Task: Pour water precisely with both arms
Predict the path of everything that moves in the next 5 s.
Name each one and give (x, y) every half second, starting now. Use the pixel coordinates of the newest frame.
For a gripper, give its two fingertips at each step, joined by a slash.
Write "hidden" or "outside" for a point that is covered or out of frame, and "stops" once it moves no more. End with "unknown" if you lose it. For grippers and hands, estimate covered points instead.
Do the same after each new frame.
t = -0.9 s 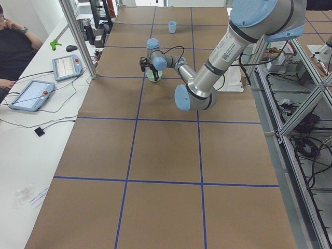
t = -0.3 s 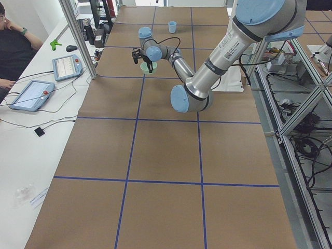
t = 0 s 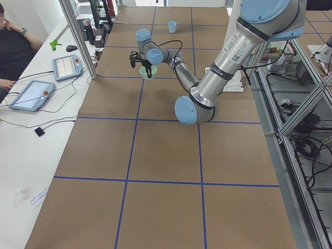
pale green bowl: (148, 72) (153, 97) (157, 122) (159, 136) (159, 140) (159, 143) stops
robot's left gripper: (150, 78)/(150, 77) (156, 103)/(156, 103) (158, 129)/(158, 129) (159, 148)/(159, 148) (156, 152)/(157, 143) (149, 147)/(152, 133) (131, 143)/(138, 129) (133, 164)/(137, 147) (136, 172)/(140, 155) (138, 181)/(143, 163) (137, 183)/(143, 165)
robot's right gripper: (157, 2)/outside (157, 3)/outside (157, 3)/outside (157, 3)/outside (157, 3)/outside (159, 4)/(159, 0) (160, 5)/(160, 1) (161, 3)/outside (164, 1)/outside stops

